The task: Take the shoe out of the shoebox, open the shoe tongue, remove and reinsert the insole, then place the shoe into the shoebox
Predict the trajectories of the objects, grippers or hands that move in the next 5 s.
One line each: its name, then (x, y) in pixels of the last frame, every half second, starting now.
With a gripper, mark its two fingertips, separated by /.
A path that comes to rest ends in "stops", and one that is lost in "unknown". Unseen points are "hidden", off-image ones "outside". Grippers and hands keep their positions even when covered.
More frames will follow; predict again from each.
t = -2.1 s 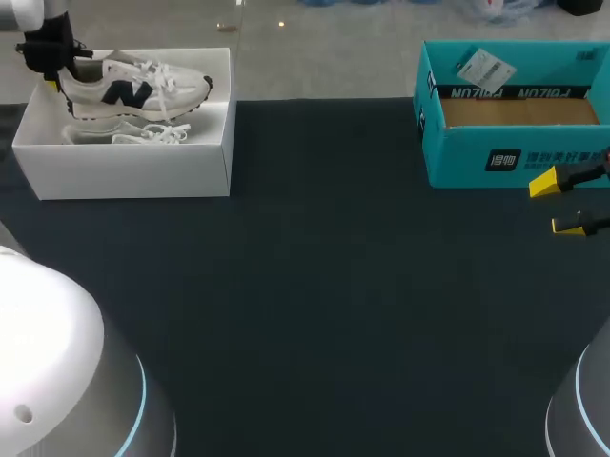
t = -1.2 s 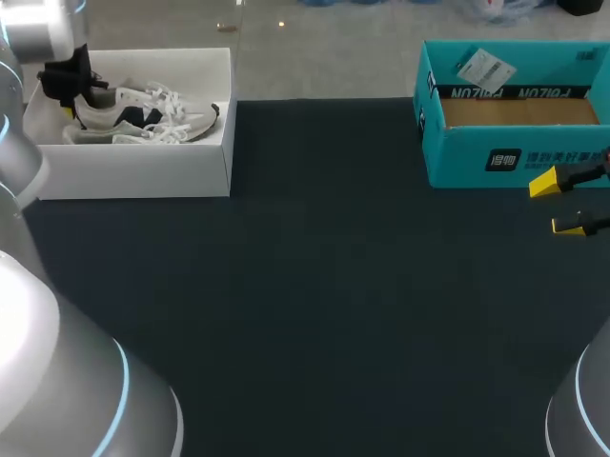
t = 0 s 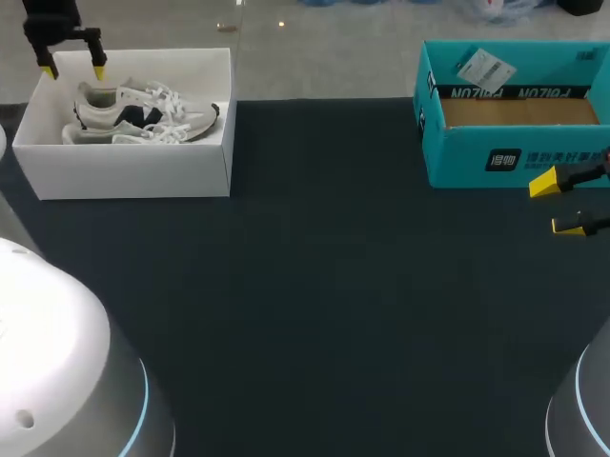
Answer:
white sneaker with black logo: (137, 154) (137, 154) (137, 154) (137, 154) (137, 154) (137, 154) (137, 154) (137, 146) (135, 128) (123, 98) (104, 60)
robot's left gripper: (99, 78)/(59, 78) (95, 85)/(53, 85) (84, 111)/(40, 109) (94, 132)/(49, 131) (81, 138)/(45, 137) (74, 147)/(54, 146) (77, 157)/(62, 156) (73, 157)/(67, 157) (69, 132)/(62, 131) (48, 101)/(41, 100) (22, 57)/(15, 56)

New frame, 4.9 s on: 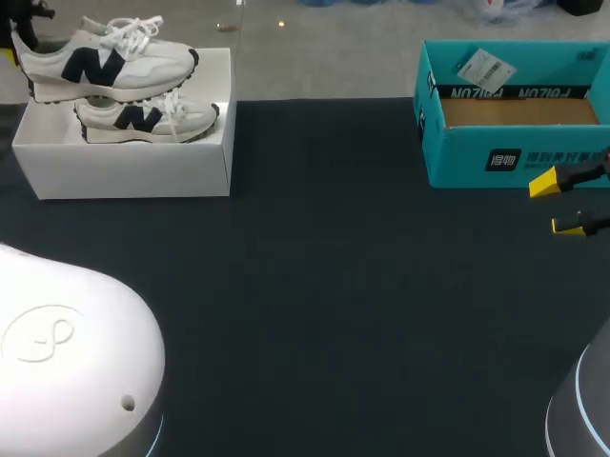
white sneaker with black logo: (105, 63) (102, 48) (101, 45) (101, 45) (101, 45) (104, 44) (118, 52) (152, 75) (199, 107) (243, 148) (283, 180)
robot's left gripper: (27, 65)/(19, 64) (20, 45)/(11, 43) (20, 45)/(11, 44) (20, 45)/(11, 44) (20, 45)/(11, 44) (20, 45)/(11, 44) (33, 45)/(24, 44) (61, 72)/(52, 71) (104, 98)/(95, 96) (143, 144)/(134, 142) (182, 169)/(173, 167)

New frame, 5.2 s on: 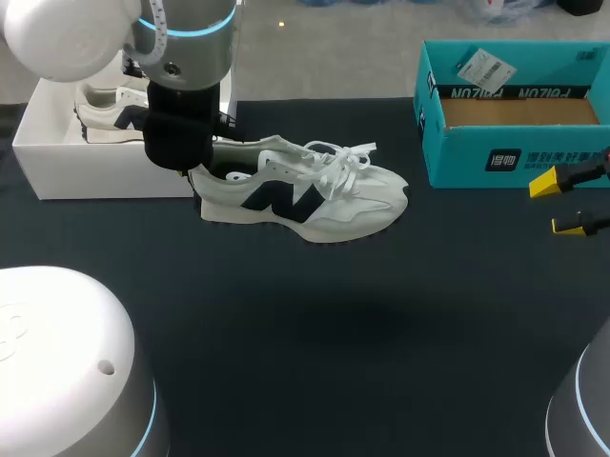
white sneaker with black logo: (298, 190) (306, 208) (320, 239) (333, 270) (340, 286) stops
robot's left gripper: (195, 173)/(186, 171) (203, 192)/(194, 190) (232, 222)/(223, 220) (248, 253)/(241, 251) (258, 271)/(251, 269) (272, 273)/(250, 267) (285, 257)/(237, 247) (280, 216)/(230, 221) (266, 209)/(217, 221) (258, 204)/(212, 226) (235, 197)/(198, 231)

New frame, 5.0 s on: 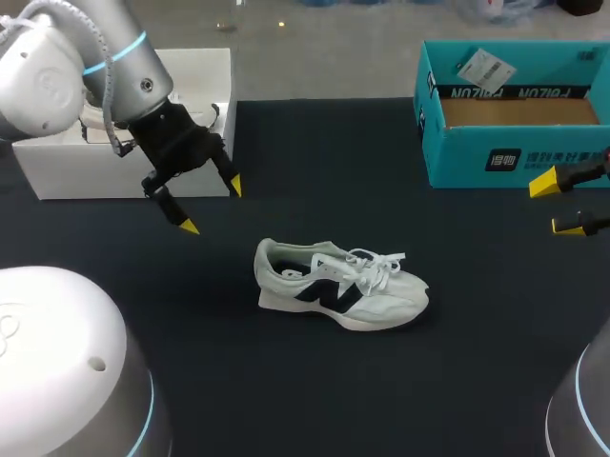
robot's left gripper: (235, 197)/(198, 231) (222, 195)/(193, 233) (219, 192)/(198, 230) (216, 216)/(207, 258) (216, 226)/(208, 268) (226, 231)/(217, 271) (254, 244)/(246, 282) (274, 250)/(264, 287) (285, 257)/(273, 294) (293, 264)/(281, 300) (294, 264)/(281, 296)

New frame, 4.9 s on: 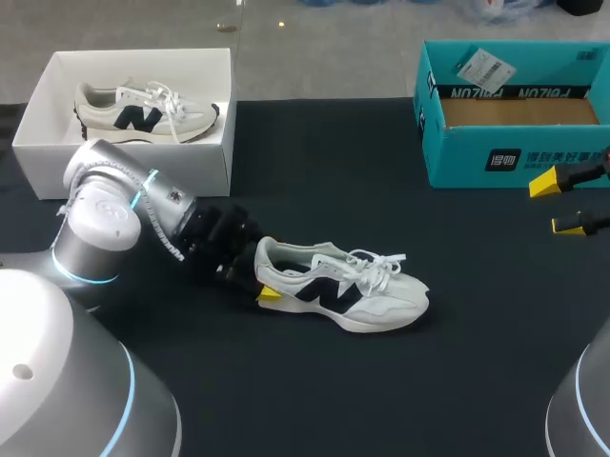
robot's left gripper: (294, 266)/(280, 298) (290, 265)/(282, 299) (281, 268)/(278, 304) stops
robot's right gripper: (530, 194)/(551, 226) (530, 194)/(551, 226) (530, 194)/(551, 226) (530, 194)/(551, 226) (530, 194)/(551, 226) (530, 194)/(551, 226) (530, 194)/(551, 226) (512, 194)/(541, 220) (470, 202)/(517, 221) (459, 209)/(512, 224) (414, 233)/(472, 242)

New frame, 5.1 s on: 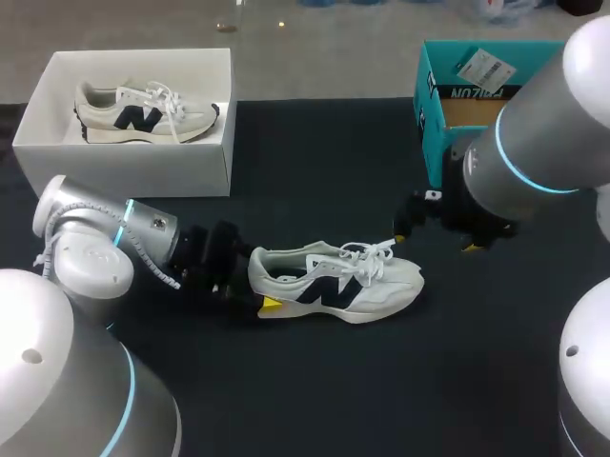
robot's right gripper: (403, 237)/(460, 244) (355, 239)/(412, 245) (320, 255)/(375, 259) (322, 256)/(377, 259) (303, 255)/(357, 254) (291, 260)/(343, 254) (293, 268)/(343, 260) (295, 267)/(344, 256) (297, 265)/(343, 253) (311, 268)/(355, 256) (335, 250)/(354, 245)

